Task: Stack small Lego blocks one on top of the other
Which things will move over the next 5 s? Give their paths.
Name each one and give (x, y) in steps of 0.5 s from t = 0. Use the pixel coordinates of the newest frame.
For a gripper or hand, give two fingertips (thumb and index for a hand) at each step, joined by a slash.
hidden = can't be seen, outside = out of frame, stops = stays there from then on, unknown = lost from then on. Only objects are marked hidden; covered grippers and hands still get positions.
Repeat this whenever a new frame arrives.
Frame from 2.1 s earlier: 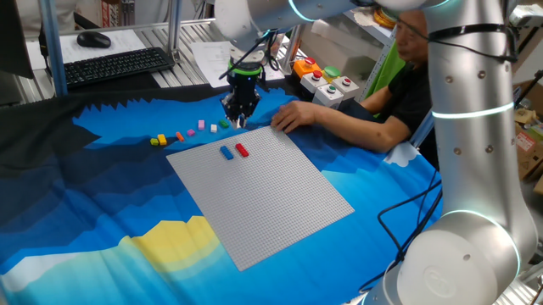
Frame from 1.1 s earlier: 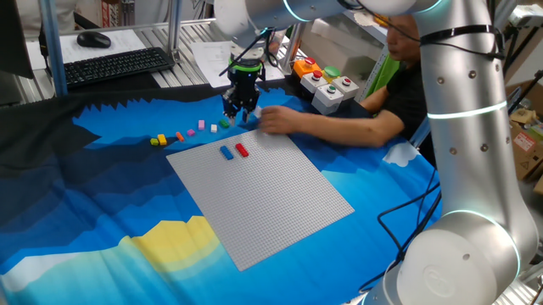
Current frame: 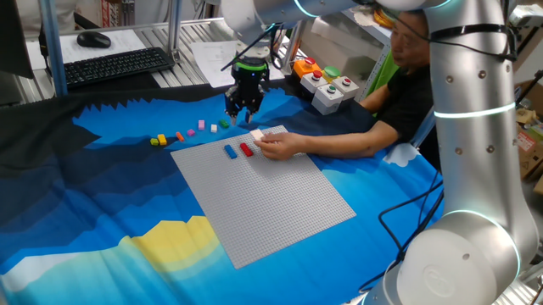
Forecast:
gripper: (234, 125)/(245, 123) (237, 129)/(248, 125) (245, 131)/(255, 128) stops

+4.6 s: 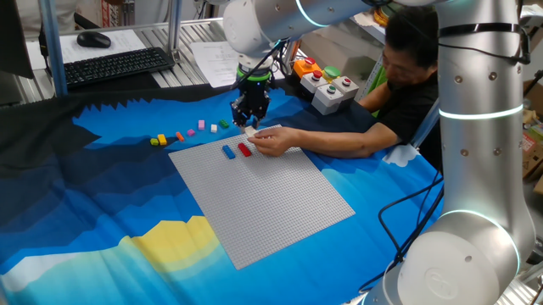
white Lego plate: (250, 131) (250, 132) (249, 132) (245, 133) (234, 139) (225, 148) (216, 158) (214, 161) stops
human hand: (255, 136)/(248, 139) (255, 136)/(248, 140) (257, 136)/(251, 141) (267, 132)/(266, 138) (277, 130)/(271, 134) stops
gripper: (242, 133)/(253, 129) (242, 133)/(252, 129) (243, 133)/(251, 130) (239, 132)/(247, 130) (227, 138)/(236, 136) (214, 150)/(223, 148) (209, 157)/(218, 156) (207, 161)/(216, 160) stops

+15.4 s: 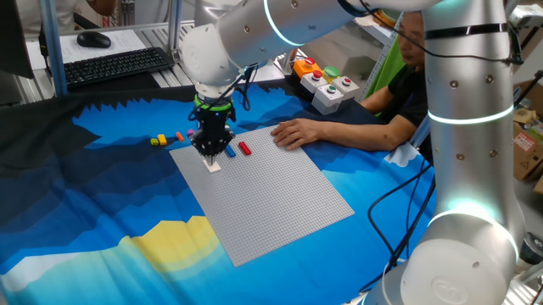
green Lego brick: hidden hidden hidden hidden hidden (224, 124) (227, 124) (247, 153) (232, 149) stops
human hand: (277, 130)/(271, 134) (277, 130)/(271, 134) (277, 130)/(271, 134) (277, 130)/(271, 134) (277, 130)/(271, 134) (246, 125)/(240, 120) (232, 124)/(230, 125) (252, 153)/(248, 158) (235, 147)/(230, 152) (257, 149)/(252, 143) (275, 128)/(271, 132)
gripper: (209, 164)/(209, 164) (213, 168)/(213, 168) (212, 167)/(212, 167) (205, 154)/(211, 152) (213, 145)/(219, 143) (218, 132)/(224, 131) (221, 129)/(227, 128) (222, 131)/(227, 129) (224, 134)/(230, 133) (224, 136)/(230, 134) (228, 145)/(234, 143)

